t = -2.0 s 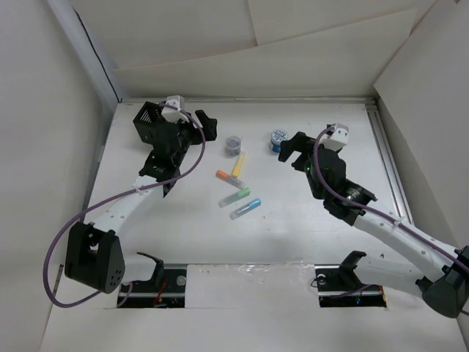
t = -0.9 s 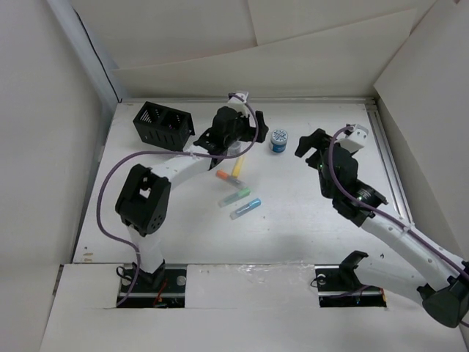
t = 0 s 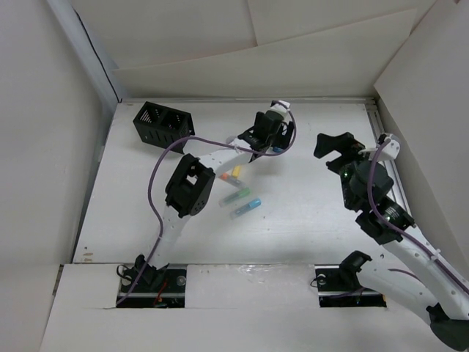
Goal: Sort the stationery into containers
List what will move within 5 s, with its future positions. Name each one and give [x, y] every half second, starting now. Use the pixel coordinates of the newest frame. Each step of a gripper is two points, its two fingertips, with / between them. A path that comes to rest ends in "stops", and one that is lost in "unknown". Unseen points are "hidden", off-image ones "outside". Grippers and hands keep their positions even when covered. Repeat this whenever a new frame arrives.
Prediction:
blue jar with patterned lid: [278, 141] [278, 141] [276, 142] [197, 108] [158, 102] [151, 111] hidden [152, 121] stops
robot's left gripper: [266, 132]/[286, 139] [274, 135]/[288, 140] [268, 136]/[282, 141] [197, 75]/[213, 71] [134, 106]/[148, 97] [138, 111]/[152, 103] [139, 109]/[162, 98] [205, 96]/[222, 94] [231, 134]/[254, 137] [222, 140]/[244, 140] [227, 145]/[240, 145]
robot's right gripper: [321, 134]/[342, 146] [309, 138]/[331, 148] [310, 138]/[332, 147] [304, 140]/[327, 149] [296, 143]/[318, 150] stops

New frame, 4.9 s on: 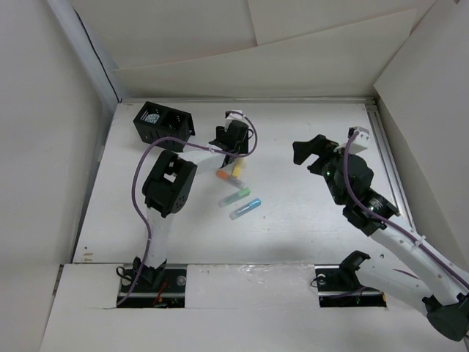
robot's left gripper: [226, 145]/[241, 145] [226, 136]/[240, 137] [152, 92]/[166, 85] [138, 104]/[151, 97] [142, 113]/[157, 106] [143, 115]/[159, 108] [208, 110]/[216, 108] [238, 150]/[243, 150] [239, 155]/[251, 157] [240, 154]/[249, 156] [240, 154]/[245, 155]
robot's right gripper: [295, 142]/[318, 149] [293, 143]/[316, 149] [292, 143]/[315, 149] [291, 144]/[313, 150] [291, 144]/[313, 150] [290, 144]/[313, 150] [301, 147]/[301, 147] [296, 145]/[307, 148] stops

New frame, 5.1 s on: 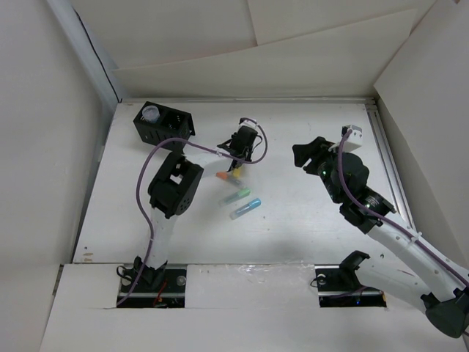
yellow highlighter: [239, 164] [208, 110] [175, 106] hidden hidden hidden hidden [177, 128] stops
robot's left gripper: [240, 153]/[245, 154] [203, 94]/[209, 93] [163, 88]/[168, 86] [164, 93]/[169, 92] [166, 98]/[171, 97] [162, 109]/[173, 105] [183, 94]/[188, 92] [209, 150]/[213, 150] [245, 180]/[248, 181] [241, 190]/[249, 194] [243, 188]/[251, 192]
robot's right gripper: [295, 145]/[308, 149] [294, 145]/[308, 149] [294, 145]/[307, 149] [293, 146]/[307, 149] [291, 146]/[305, 149] [291, 145]/[305, 148] [292, 149]/[292, 149] [273, 153]/[273, 153] [275, 151]/[277, 152] [279, 149]/[284, 150] [279, 149]/[285, 150]

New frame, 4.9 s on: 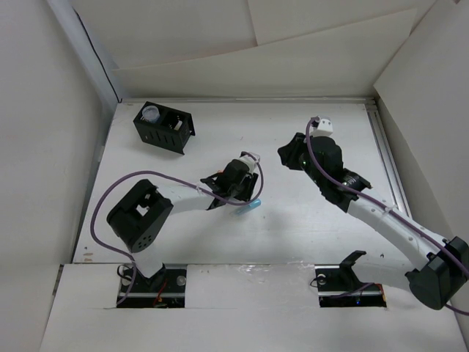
green highlighter: hidden hidden hidden [233, 190] [227, 182] [199, 149] hidden hidden hidden hidden hidden
robot's left gripper: [243, 188]/[252, 192] [241, 190]/[250, 194] [243, 190]/[248, 192] [239, 184]/[244, 186] [233, 169]/[239, 170] [188, 120]/[193, 118] [173, 86]/[178, 84] [163, 91]/[169, 89] [166, 93]/[171, 92] [162, 96]/[171, 93] [187, 110]/[192, 107]

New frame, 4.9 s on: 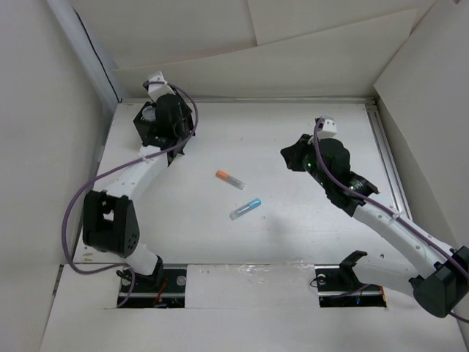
orange highlighter: [230, 180] [230, 180] [230, 180] [232, 178] [235, 178] [232, 179] [225, 162] [193, 124] hidden hidden hidden
robot's left gripper: [177, 100]/[182, 98] [211, 168]/[218, 165] [219, 179]/[227, 175] [222, 168]/[230, 165] [227, 165]/[235, 164] [226, 165]/[231, 165] [227, 154]/[232, 153] [170, 103]/[174, 100] [160, 91]/[165, 89] [151, 90]/[156, 88] [151, 95]/[156, 93]

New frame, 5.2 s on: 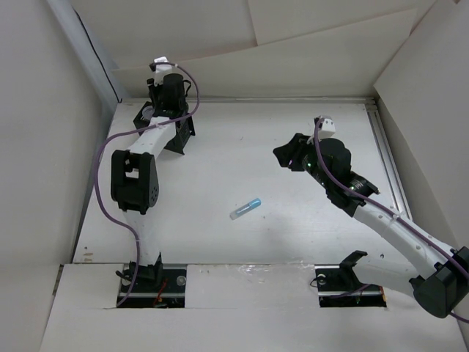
robot's left gripper: [151, 94]/[157, 92] [156, 97]/[161, 95] [157, 107]/[162, 105] [157, 98]/[167, 94] [196, 115]/[201, 114] [252, 181]/[263, 188] [252, 208]/[262, 217] [253, 201]/[262, 208] [250, 191]/[260, 197] [250, 194]/[256, 198] [237, 169]/[242, 171]
robot's right gripper: [274, 149]/[285, 150] [274, 151]/[284, 152] [274, 151]/[284, 152] [274, 151]/[284, 152] [283, 150]/[283, 150] [281, 147]/[296, 149] [286, 144]/[300, 147] stops

